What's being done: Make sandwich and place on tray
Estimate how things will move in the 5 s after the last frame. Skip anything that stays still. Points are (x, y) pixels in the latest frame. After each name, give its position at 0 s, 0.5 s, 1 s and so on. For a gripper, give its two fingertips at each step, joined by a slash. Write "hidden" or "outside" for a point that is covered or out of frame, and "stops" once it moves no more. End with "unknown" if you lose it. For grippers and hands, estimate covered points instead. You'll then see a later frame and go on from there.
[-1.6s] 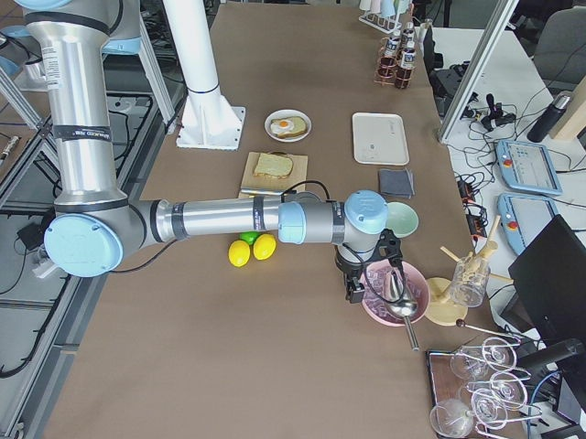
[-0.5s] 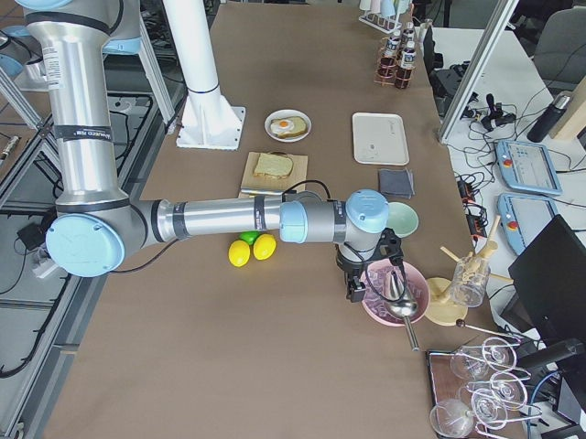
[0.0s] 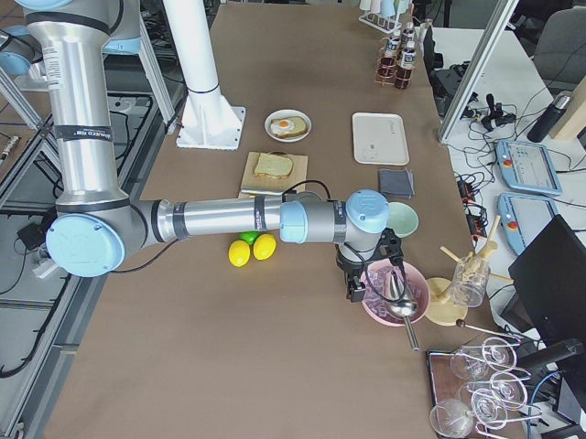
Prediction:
robot's left gripper: outside/(338, 1) outside/(337, 2) outside/(335, 2) outside/(333, 3) outside/(332, 3) outside/(332, 3) outside/(332, 3) outside/(333, 2) outside/(336, 3) (343, 2)/(337, 11) (349, 8)/(341, 16)
robot's right gripper: (341, 266)/(350, 296) (340, 266)/(349, 296) (339, 266)/(348, 297) (336, 268)/(345, 299) (335, 269)/(343, 300) (335, 269)/(343, 299) (335, 268)/(344, 299) (337, 265)/(346, 295) (340, 251)/(350, 281) (343, 218)/(351, 246) (346, 188)/(356, 215)

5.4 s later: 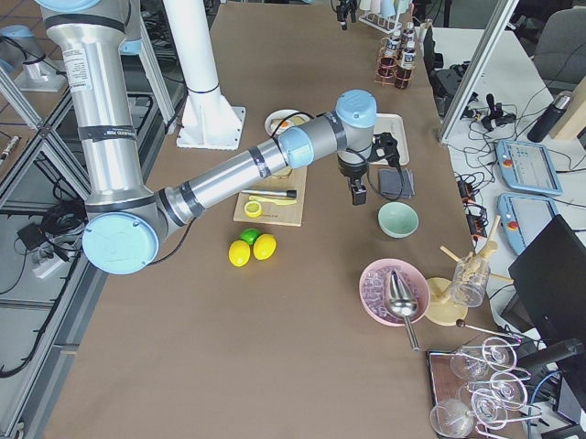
robot's left gripper: (352, 21)/(344, 28) (344, 40)/(340, 45) (337, 51)/(335, 55) (331, 58)/(330, 62) stops
robot's right gripper: (347, 177)/(356, 203) (351, 165)/(355, 192) (338, 152)/(340, 178) (320, 141)/(318, 165) (304, 146)/(302, 169) (288, 153)/(285, 174) (278, 157)/(275, 177) (274, 163)/(272, 181) (274, 169)/(272, 177) (274, 167)/(273, 168) (276, 147)/(276, 148)

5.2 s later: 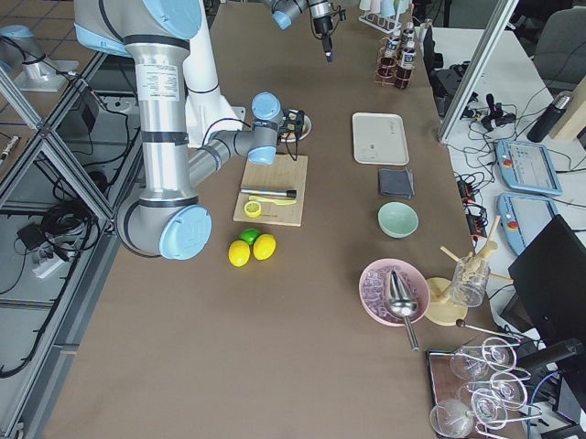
robot's left gripper: (331, 59)/(329, 62) (331, 59)/(329, 62) (331, 59)/(329, 62) (331, 60)/(329, 63) (331, 60)/(330, 63) (331, 60)/(329, 63) (332, 60)/(330, 64) (328, 66)/(328, 69) (314, 81)/(313, 84) (299, 96)/(297, 100) (289, 106)/(288, 110)
robot's right gripper: (280, 136)/(279, 137) (287, 123)/(287, 124) (286, 120)/(286, 121) (286, 125)/(286, 126) (282, 126)/(282, 127) (286, 123)/(285, 129) (298, 111)/(295, 131) (320, 112)/(314, 133) (337, 131)/(332, 153) (342, 158)/(340, 182) (344, 164)/(342, 187)

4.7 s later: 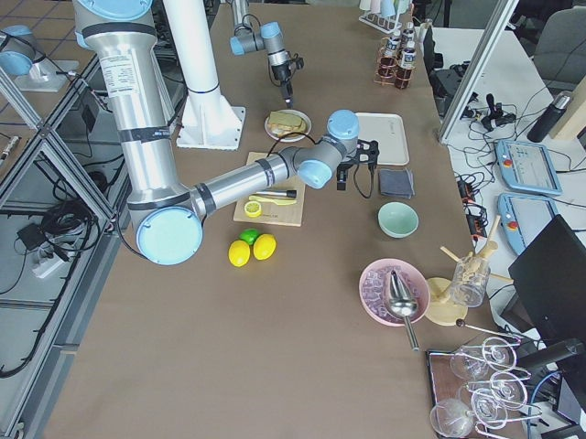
plain bread slice: (285, 120) (285, 120) (284, 120) (280, 119) (279, 118) (288, 112) (303, 110) (332, 115) (360, 119) (372, 124) (376, 129)
white round plate: (287, 125) (287, 125) (287, 125) (285, 125) (286, 124) (294, 119) (309, 117) (337, 120) (365, 123) (376, 127) (380, 132)
bread slice with fried egg: (288, 127) (288, 127) (288, 127) (285, 127) (285, 125) (293, 120) (309, 118) (337, 122) (365, 125) (376, 129) (380, 134)
robot's left gripper: (294, 100)/(292, 105) (289, 109)/(288, 112) (289, 110)/(288, 113) (288, 111)/(287, 113) (286, 113)/(286, 113) (288, 112)/(288, 112) (302, 101)/(302, 101) (321, 101)/(321, 101) (345, 109)/(346, 109) (366, 116)/(367, 116) (366, 120)/(366, 120)

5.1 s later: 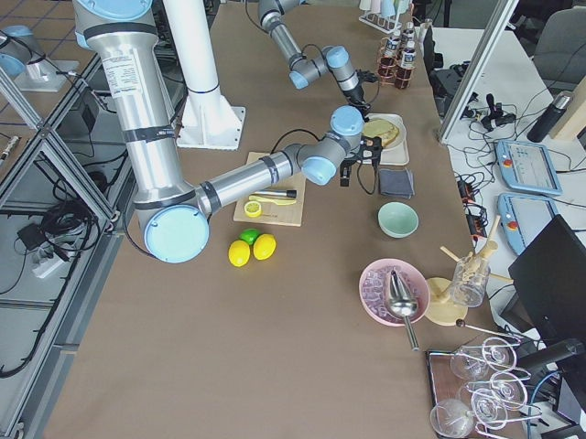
robot's left gripper: (366, 121)/(366, 121) (365, 122)/(365, 122) (362, 116)/(368, 121) (363, 102)/(371, 107) (354, 84)/(358, 90) (349, 63)/(349, 68) (352, 51)/(352, 56) (350, 28)/(346, 31) (356, 6)/(349, 12) outside outside
robot's right gripper: (347, 159)/(345, 183) (347, 159)/(345, 182) (349, 158)/(347, 182) (351, 158)/(349, 183) (359, 160)/(356, 185) (362, 170)/(358, 197) (361, 186)/(359, 214) (352, 214)/(353, 244) (348, 240)/(353, 270) (342, 291)/(353, 322) (329, 307)/(340, 342)

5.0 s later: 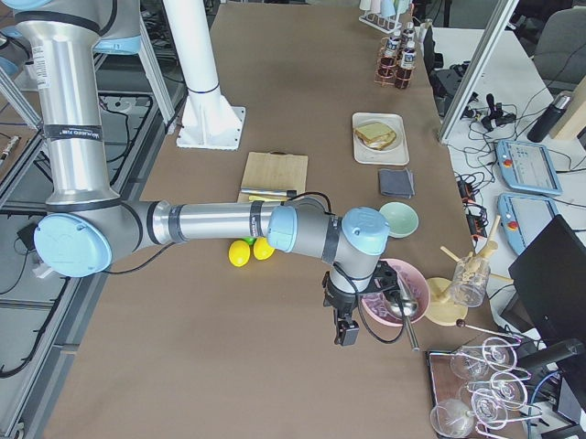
robot's right gripper: (330, 308)/(342, 342) (323, 291)/(331, 325) (332, 277)/(338, 309) (333, 274)/(339, 306) stops

